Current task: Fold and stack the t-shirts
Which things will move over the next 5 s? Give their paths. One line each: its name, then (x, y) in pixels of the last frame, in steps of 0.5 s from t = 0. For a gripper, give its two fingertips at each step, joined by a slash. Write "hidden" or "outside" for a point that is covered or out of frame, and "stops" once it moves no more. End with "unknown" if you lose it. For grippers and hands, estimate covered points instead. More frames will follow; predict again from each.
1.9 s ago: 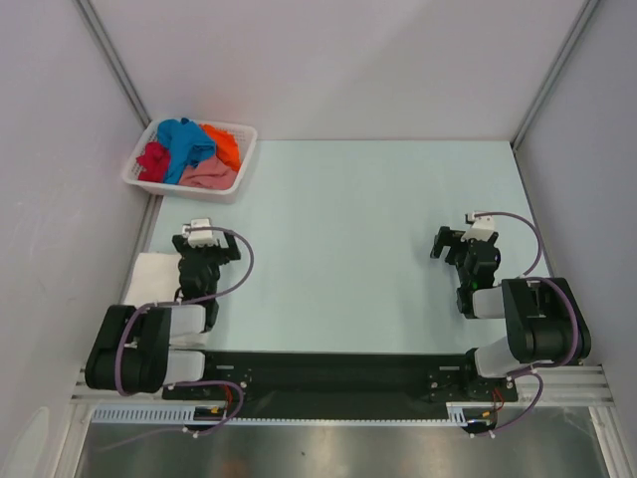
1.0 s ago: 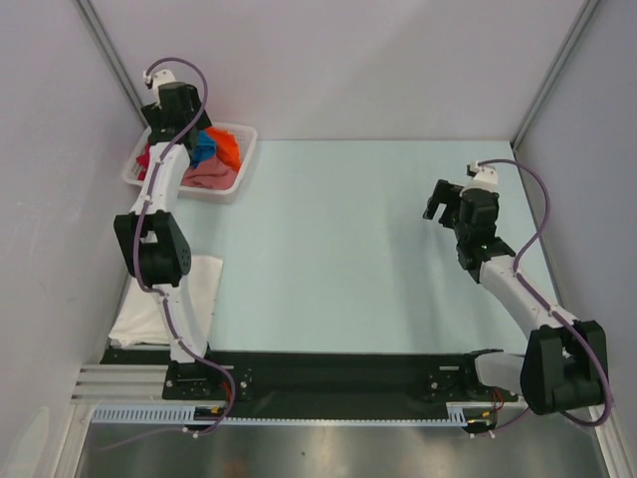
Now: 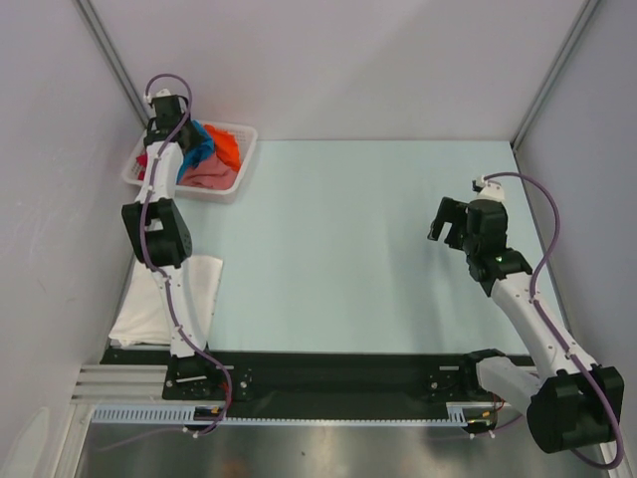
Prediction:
blue t-shirt: (187, 147) (196, 132) (204, 117) (271, 183) (291, 225) (310, 266) (315, 276) (328, 270) (387, 241) (438, 256) (396, 253)
robot's left gripper: (197, 141)/(197, 141) (173, 76)/(173, 76) outside outside (293, 209)/(293, 209) (274, 210)/(274, 210) (275, 211)/(275, 211) (274, 210)/(274, 210) (271, 195)/(271, 195) (245, 212)/(245, 212) (259, 192)/(259, 192)
robot's right gripper: (434, 224)/(468, 232) (415, 221)/(445, 229) (392, 219)/(422, 223) (383, 219)/(414, 221) (379, 244)/(405, 246) (385, 269)/(402, 272) (389, 270)/(398, 272) (412, 234)/(412, 234) (517, 179)/(517, 179) outside (499, 115)/(499, 115)

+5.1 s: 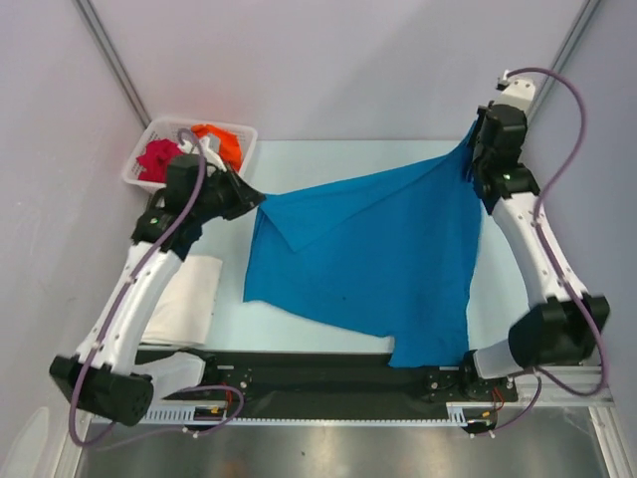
blue t-shirt: (383, 251) (380, 231) (379, 233) (378, 236) (378, 236) (378, 236) (378, 236) (378, 236) (379, 236) (381, 244) (381, 252)
robot's left gripper: (262, 196)/(262, 196) (270, 206)/(270, 206) (271, 183)/(276, 181) (252, 227)/(264, 223) (256, 273)/(268, 268) (252, 284)/(265, 278) (257, 279)/(261, 277) (259, 277)/(259, 277) (257, 275)/(257, 275) (253, 281)/(253, 281) (251, 290)/(251, 290)
robot's right gripper: (490, 125)/(490, 125) (458, 120)/(458, 120) (449, 116)/(455, 118) (434, 163)/(463, 173) (435, 264)/(454, 279) (451, 285)/(465, 298) (446, 313)/(460, 326) (447, 316)/(450, 320) (458, 315)/(458, 315) (473, 325)/(473, 325) (481, 325)/(481, 326)

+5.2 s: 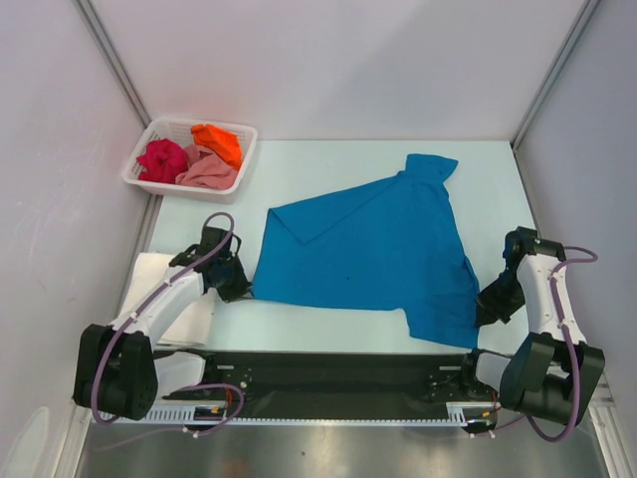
blue t-shirt: (381, 254) (381, 253) (381, 253) (381, 248) (377, 225) (376, 225) (376, 225) (377, 223) (381, 215) (387, 183) (396, 148)
robot's left gripper: (251, 296)/(251, 296) (250, 290)/(250, 290) (255, 284)/(255, 284) (253, 280)/(253, 280) (246, 250)/(246, 250) (249, 252)/(249, 252) (251, 253)/(251, 253) (251, 254)/(251, 254) (251, 236)/(251, 236) (243, 136)/(243, 136) (245, 65)/(245, 65)
robot's right gripper: (479, 326)/(479, 326) (466, 313)/(476, 324) (450, 297)/(450, 297) (442, 285)/(442, 285) (421, 231)/(424, 233) (458, 273)/(472, 284) (454, 285)/(463, 291) (453, 289)/(456, 291) (460, 265)/(460, 265) (531, 131)/(531, 131) (578, 67)/(578, 67)

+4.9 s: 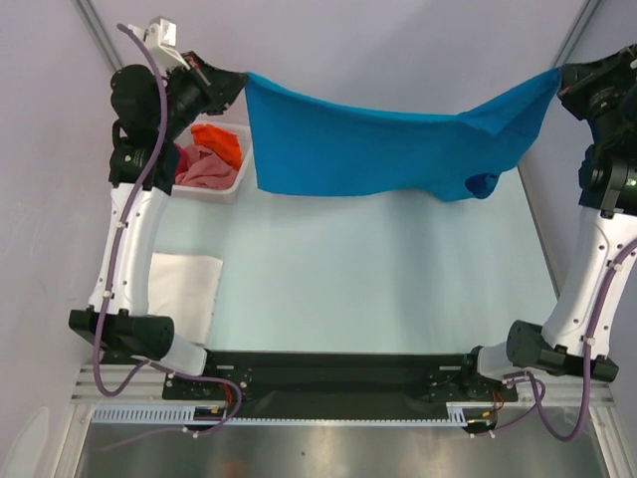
blue t-shirt: (388, 144) (418, 159) (398, 292) (369, 276) (373, 256) (370, 236) (364, 141) (374, 99) (392, 117) (383, 149) (381, 143)
robot's left gripper: (246, 75)/(246, 75) (196, 72)/(196, 72) (180, 112)/(180, 112) (261, 151)/(261, 151) (285, 147)/(285, 147) (277, 136)/(277, 136) (231, 36)/(231, 36) (219, 6)/(219, 6) outside (133, 18)/(133, 18) (172, 19)/(172, 19)
robot's right gripper: (569, 67)/(569, 67) outside outside (504, 150)/(504, 150) (475, 149)/(475, 149) (475, 125)/(475, 125) (541, 26)/(541, 26) outside outside outside outside

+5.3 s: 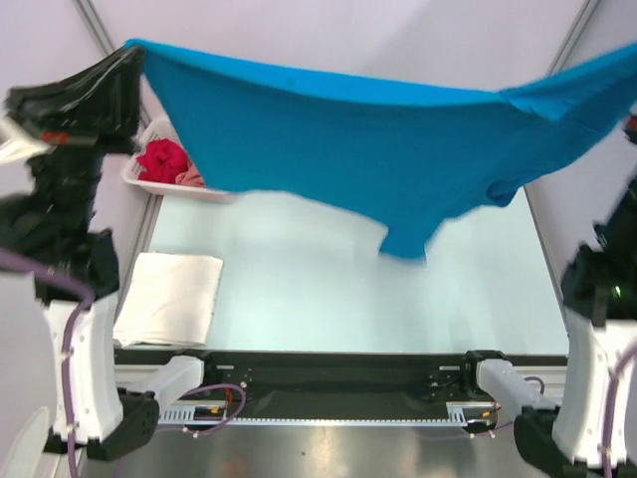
blue t-shirt: (380, 139) (349, 277) (364, 249) (363, 227) (358, 220) (359, 224) (360, 229) stops
robot's left gripper: (132, 41)/(132, 41) (22, 137)/(22, 137) (215, 76)/(215, 76) (274, 123)/(274, 123) (279, 118)/(279, 118) (278, 135)/(278, 135) (276, 143)/(276, 143) (274, 147)/(274, 147) (273, 148)/(273, 148) (267, 150)/(274, 147) (229, 137)/(239, 131)
robot's right gripper: outside outside (574, 69)/(574, 69) (466, 134)/(466, 134) (460, 150)/(460, 150) (454, 164)/(454, 164) (450, 185)/(450, 185) (449, 201)/(449, 201) (441, 210)/(441, 210) (442, 213)/(442, 213) (439, 225)/(439, 225)

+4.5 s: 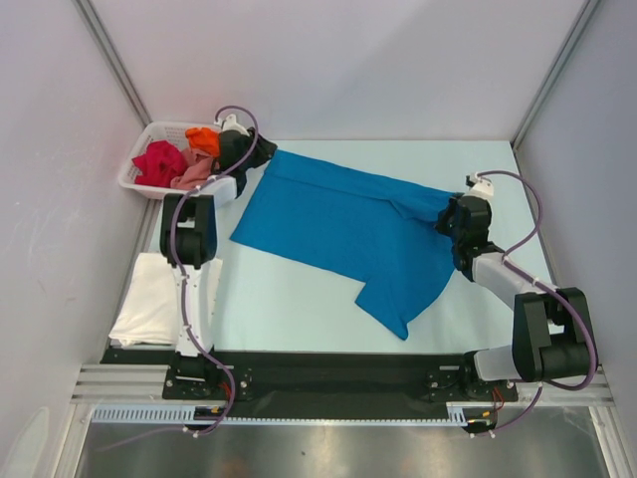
blue t-shirt: (361, 232) (361, 232) (361, 232) (361, 232) (361, 232) (361, 232) (367, 228) (378, 221) stops
robot's left gripper: (266, 150)/(273, 146) (230, 137)/(240, 131) (242, 170)/(252, 165) (275, 184)/(285, 180) (306, 213)/(314, 210) (308, 218)/(316, 215) (297, 240)/(306, 237) (302, 241)/(315, 237) (256, 244)/(270, 234) (246, 258)/(259, 247) (245, 247)/(255, 238)
robot's right gripper: (442, 213)/(442, 213) (438, 226)/(438, 226) (440, 236)/(440, 236) (471, 216)/(488, 231) (459, 200)/(468, 209) (460, 194)/(467, 202) (468, 196)/(468, 196) (476, 168)/(489, 178) (438, 228)/(457, 240) (428, 288)/(446, 301) (429, 306)/(442, 315)

